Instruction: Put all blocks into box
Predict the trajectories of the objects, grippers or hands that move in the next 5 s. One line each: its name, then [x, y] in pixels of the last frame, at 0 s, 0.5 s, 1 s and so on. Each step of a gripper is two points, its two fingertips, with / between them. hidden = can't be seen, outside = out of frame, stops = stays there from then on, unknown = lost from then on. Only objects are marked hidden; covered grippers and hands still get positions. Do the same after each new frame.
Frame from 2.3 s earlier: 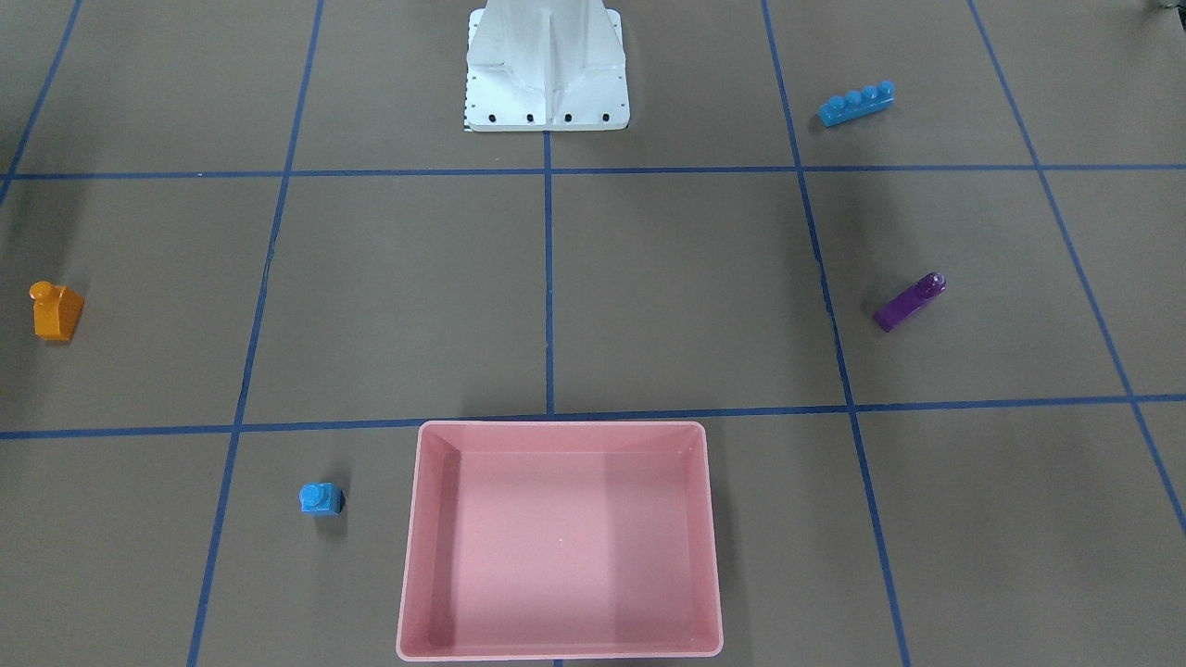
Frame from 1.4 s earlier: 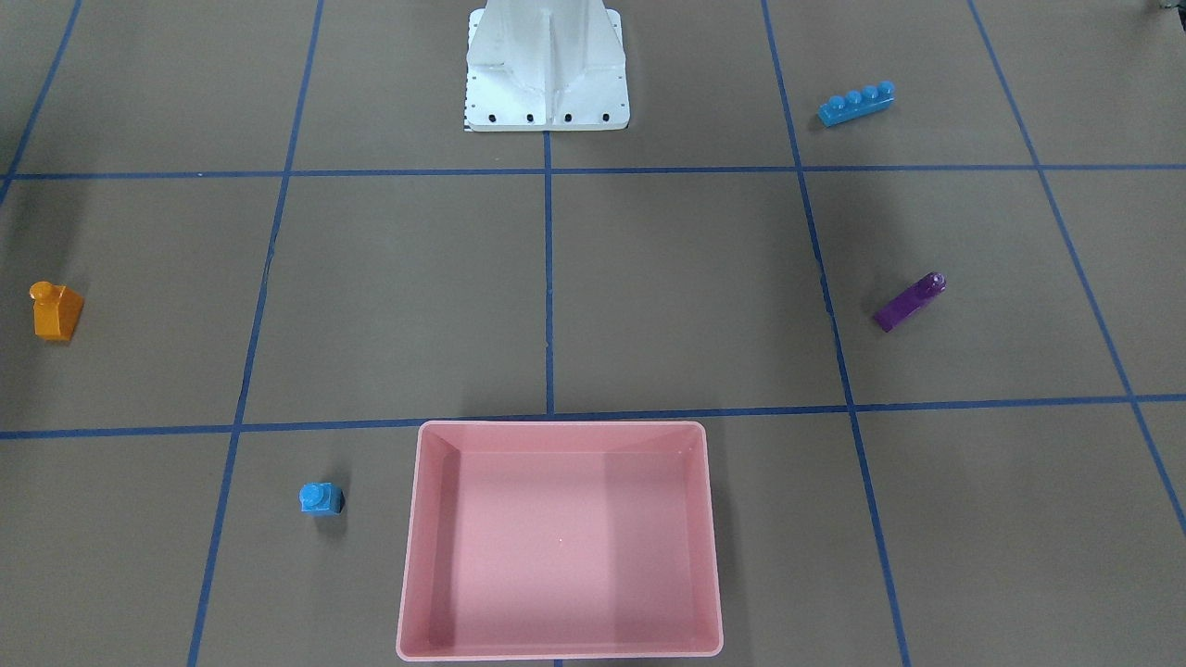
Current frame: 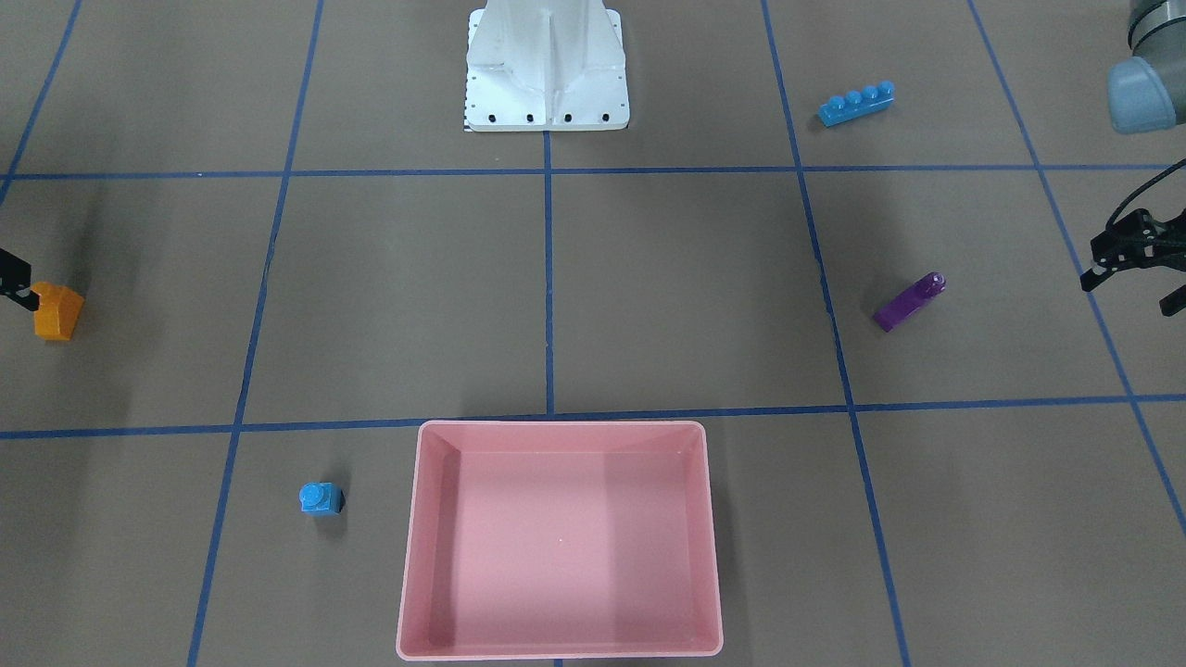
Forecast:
orange block: [56, 311] [56, 311] [56, 311] [47, 310] [30, 306] [11, 299] [81, 311] [168, 326] [251, 354] [330, 388] [404, 425]
robot's left gripper: [1160, 311]/[1086, 288] [1160, 312]/[1086, 288] [1160, 311]/[1085, 287] [1155, 305]/[1081, 280] [1146, 292]/[1073, 267] [1091, 298]/[1021, 273] [1016, 310]/[950, 277] [958, 305]/[901, 269] [942, 307]/[889, 272] [939, 308]/[887, 275] [924, 298]/[903, 286]
robot's right gripper: [30, 304]/outside [67, 311]/outside [85, 306]/[16, 320] [74, 303]/[32, 310] [57, 293]/[31, 297] [33, 281]/[6, 287] [74, 304]/[46, 309] [194, 314]/[168, 312] [317, 327]/[291, 319] [418, 375]/[390, 364] [437, 406]/[408, 394]

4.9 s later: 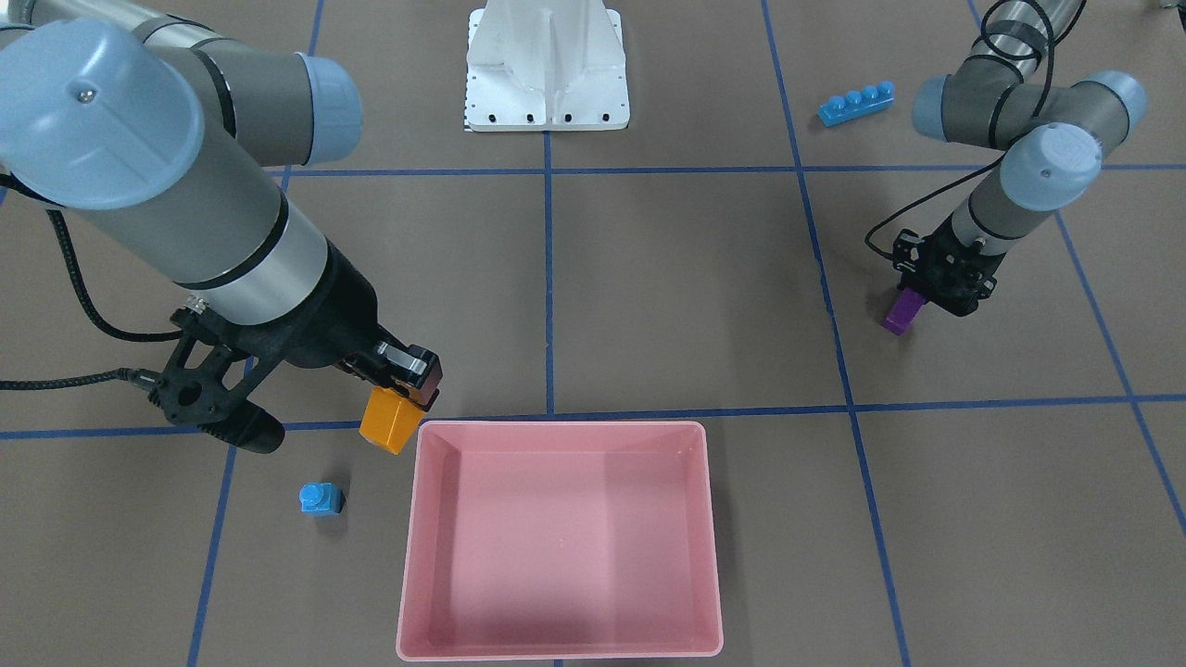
orange block: [393, 415] [446, 463] [499, 510] [544, 544] [566, 543] [580, 543] [580, 543] [580, 543] [580, 543] [580, 543] [565, 538]
purple block: [912, 304] [917, 295] [923, 286] [903, 291] [820, 332] [733, 382] [639, 448] [590, 486] [592, 496] [593, 507] [603, 531]
small blue block: [321, 498] [321, 498] [321, 498] [321, 498] [321, 498] [321, 498] [321, 498] [317, 500] [310, 503] [305, 506] [358, 500]
robot's left gripper: [925, 300]/[901, 285] [924, 291]/[903, 279] [937, 278]/[915, 264] [924, 275]/[902, 262] [827, 291]/[802, 279] [737, 382]/[707, 375] [608, 460]/[577, 456] [591, 465]/[560, 462] [587, 476]/[556, 474] [597, 485]/[566, 484] [616, 504]/[553, 506]
robot's right gripper: [432, 399]/[403, 388] [463, 469]/[432, 458] [533, 530]/[503, 523] [561, 525]/[505, 518] [459, 479]/[365, 478] [310, 515]/[221, 526] [329, 526]/[247, 539] [358, 503]/[283, 516] [336, 493]/[296, 499] [321, 503]/[291, 506] [319, 516]/[284, 520]

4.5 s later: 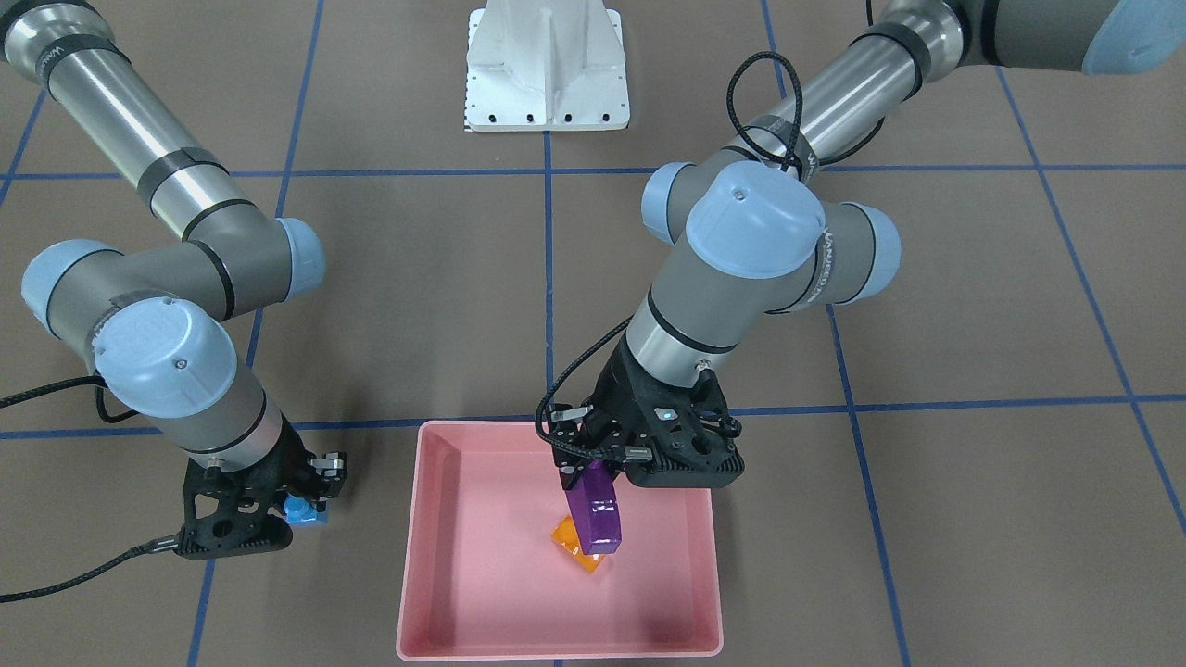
orange block: [580, 543] [566, 538] [551, 534] [541, 529] [533, 525] stops
purple block: [593, 506] [603, 530] [613, 554] [618, 566] stops
small blue block: [304, 506] [356, 501] [408, 495] [471, 499] [541, 510] [605, 519] [618, 500] [630, 482] [637, 471] stops
robot's left gripper: [596, 484]/[566, 484] [614, 504]/[555, 506] [692, 504]/[611, 503] [920, 462]/[851, 458] [1011, 417]/[948, 412] [1043, 359]/[965, 353] [1038, 245]/[957, 235] [936, 201]/[874, 176] [909, 157]/[860, 124] [892, 137]/[847, 103] [887, 122]/[844, 90]
robot's right gripper: [322, 502]/[292, 505] [318, 516]/[283, 519] [395, 506]/[357, 507] [519, 488]/[483, 488] [573, 505]/[540, 506] [604, 498]/[534, 502] [596, 491]/[505, 495] [469, 467]/[369, 463] [323, 441]/[222, 439] [281, 430]/[181, 430] [283, 426]/[184, 426]

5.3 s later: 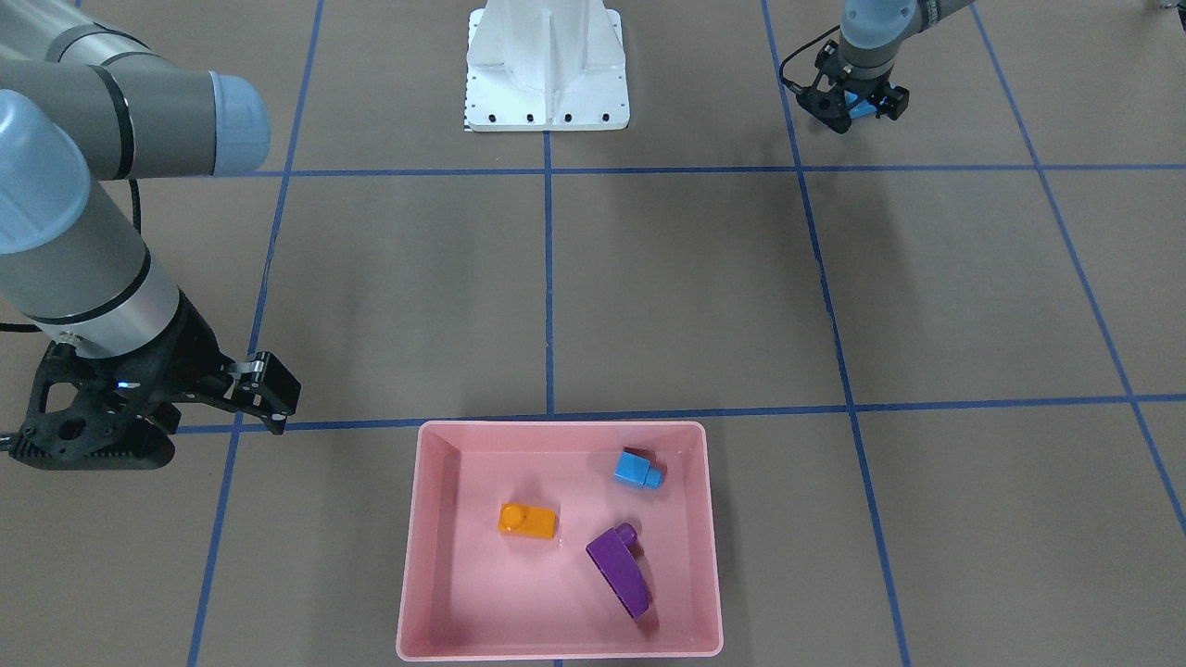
long blue block: [856, 104] [856, 104] [858, 104] [860, 104] [864, 104] [877, 106] [890, 108] [905, 122] [925, 185] [911, 254] [818, 334]
robot's left gripper: [879, 114]/[836, 83] [879, 116]/[837, 87] [876, 117]/[837, 90] [874, 116]/[838, 91] [862, 111]/[840, 96] [851, 94]/[836, 85] [864, 88]/[847, 79] [935, 117]/[913, 111] [983, 196]/[957, 191] [934, 243]/[905, 237] [835, 348]/[805, 346]
robot's right gripper: [282, 424]/[184, 425] [281, 424]/[184, 424] [259, 408]/[164, 408] [207, 368]/[111, 366] [183, 350]/[84, 349] [157, 351]/[54, 350] [100, 339]/outside [55, 278]/outside [0, 214]/outside outside outside

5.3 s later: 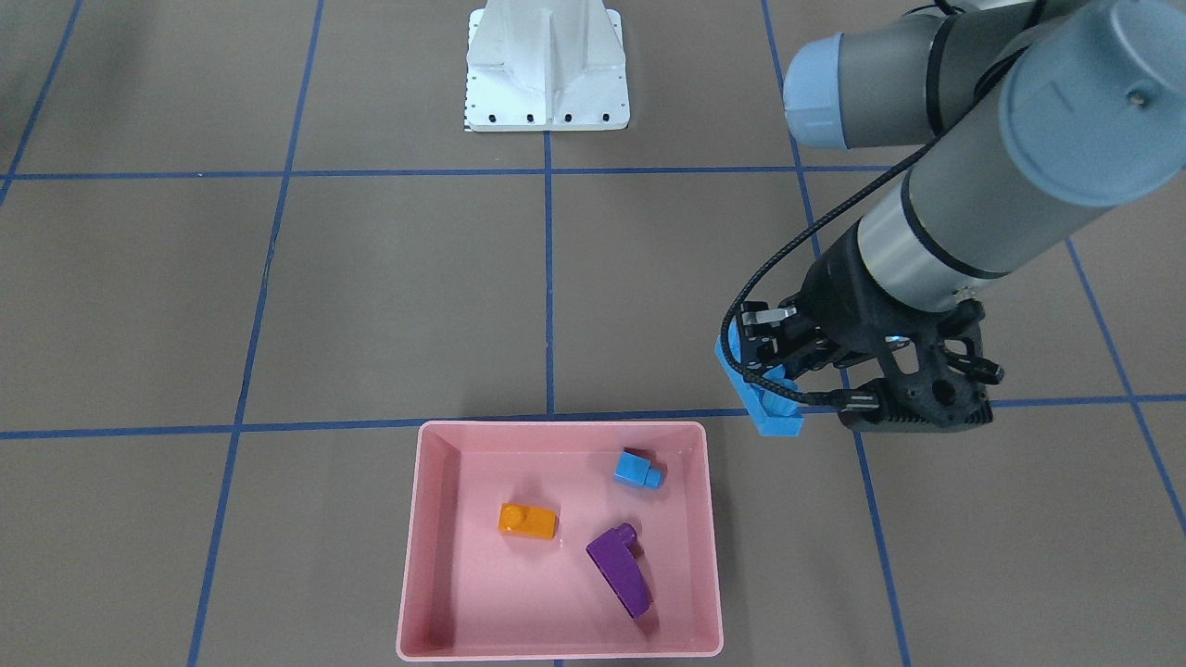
long blue block: [762, 382] [739, 386] [717, 390] [700, 393] [700, 393] [700, 393] [684, 413] [625, 483] [584, 530] [572, 542] [561, 550]
robot's left gripper: [776, 375]/[746, 374] [722, 382]/[692, 380] [718, 381]/[687, 379] [718, 380]/[688, 379] [721, 381]/[690, 379] [721, 381]/[690, 379] [715, 380]/[685, 379] [656, 463]/[626, 462] [599, 509]/[558, 509] [651, 471]/[562, 468] [815, 388]/[729, 381]
robot's right gripper: outside outside outside outside outside outside outside outside outside outside [10, 280]/outside

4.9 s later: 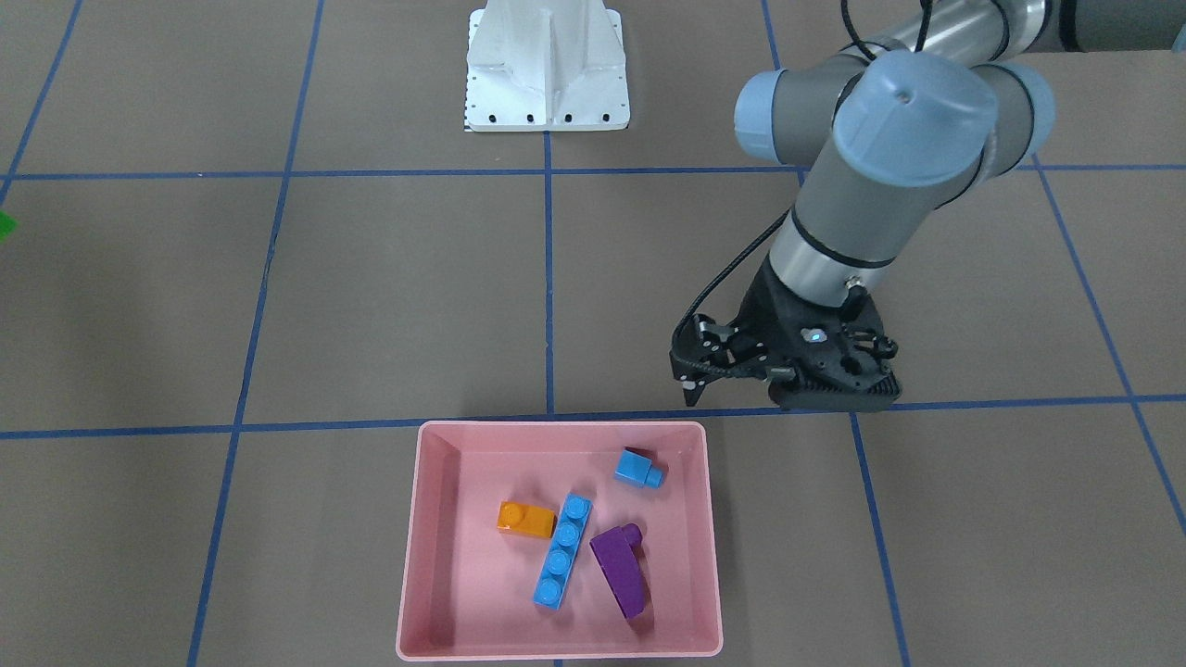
orange block: [526, 521] hidden hidden hidden hidden hidden hidden hidden [486, 500] stops
green block: [0, 224] [193, 325] [387, 426] [527, 503] [530, 519] [532, 534] stops
robot's left gripper: [773, 408]/[687, 404] [950, 335]/[864, 323] [989, 304]/[905, 291] [993, 300]/[909, 286] [998, 302]/[913, 290] [1019, 315]/[932, 307] [1043, 315]/[956, 310] [1092, 298]/[1007, 300] outside/[1114, 247] outside outside
robot's right gripper: outside [335, 372]/[299, 368] [518, 494]/[481, 488] [555, 533]/[523, 529] [585, 529]/[527, 525] [546, 495]/[441, 505] [266, 403]/[147, 440] [10, 355]/outside outside outside outside

